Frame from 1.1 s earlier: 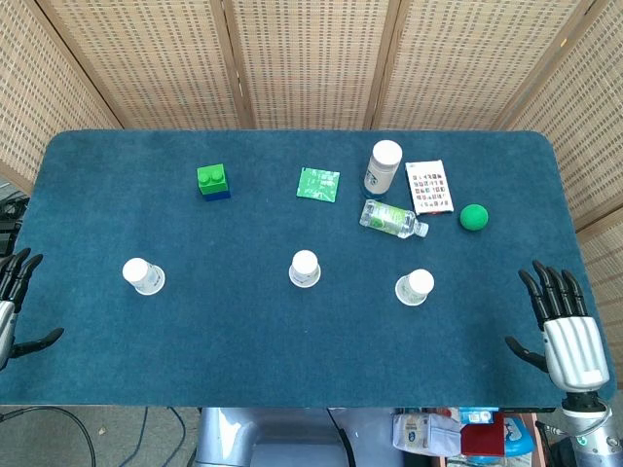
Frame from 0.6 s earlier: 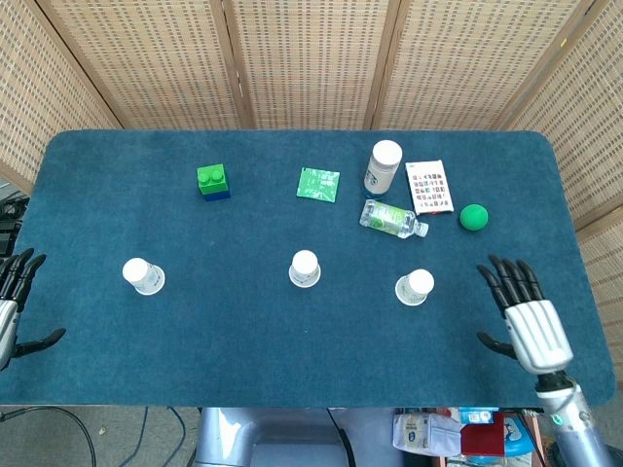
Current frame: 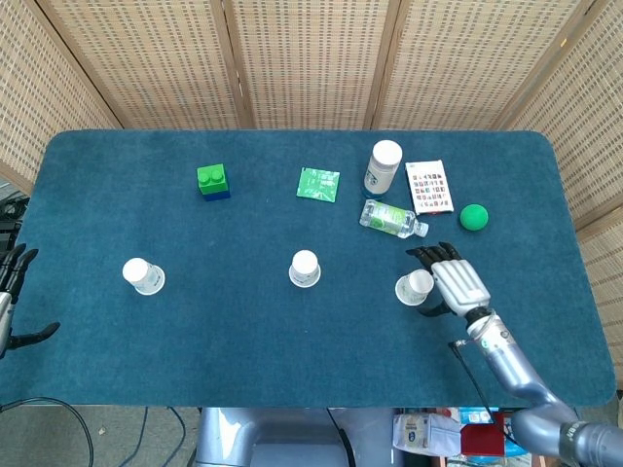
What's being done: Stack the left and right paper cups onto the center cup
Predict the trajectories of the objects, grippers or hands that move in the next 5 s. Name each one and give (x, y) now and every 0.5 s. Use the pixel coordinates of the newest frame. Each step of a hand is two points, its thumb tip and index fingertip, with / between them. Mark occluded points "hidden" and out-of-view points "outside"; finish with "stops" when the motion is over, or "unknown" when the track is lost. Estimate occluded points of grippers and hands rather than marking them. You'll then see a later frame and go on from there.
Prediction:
white paper cup: (415, 287) (414, 288) (402, 284) (365, 273) (315, 261) (299, 260) (303, 259) (307, 263) stops
left robot hand: (59, 324)/(37, 250) (62, 323)/(42, 250) (64, 324)/(45, 250) (63, 323)/(44, 249) (59, 320)/(37, 247) (56, 317)/(34, 244) (55, 316)/(33, 243) (55, 316)/(32, 243) (60, 316)/(40, 243) (83, 310)/(71, 237) (112, 302)/(110, 240)
right robot hand: (419, 310)/(407, 252) (412, 302)/(405, 267) (400, 295)/(395, 269) (364, 283)/(357, 259) (312, 271)/(304, 247) (295, 270)/(286, 246) (295, 269)/(285, 247) (299, 276)/(283, 247) (330, 284)/(301, 235) (436, 308)/(426, 246) (498, 322)/(509, 257)

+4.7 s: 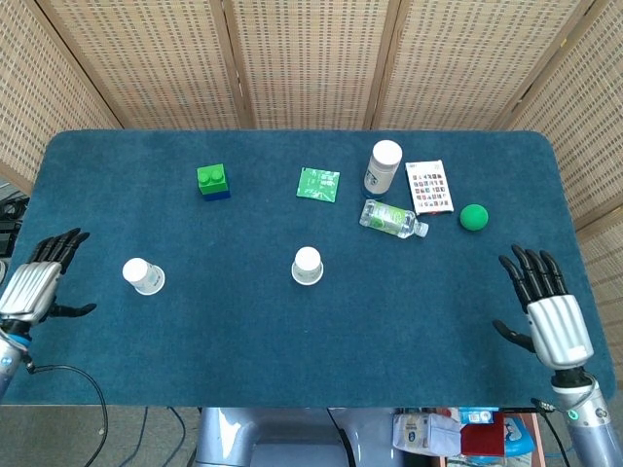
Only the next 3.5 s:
white paper cup: (144, 276) (144, 276) (144, 276) (159, 262) (219, 246) (288, 254) (301, 256) (307, 261)
left robot hand: (95, 306)/(89, 233) (124, 299)/(124, 245) (147, 291)/(152, 255) (164, 271)/(165, 246) (222, 260)/(227, 232) (291, 268)/(301, 242) (303, 267)/(313, 242) (308, 269)/(331, 218)
right robot hand: (494, 323)/(500, 257) (502, 322)/(515, 256) (508, 321)/(527, 256) (507, 320)/(526, 254) (510, 318)/(529, 252) (518, 314)/(541, 249) (521, 312)/(544, 247) (522, 312)/(545, 246)

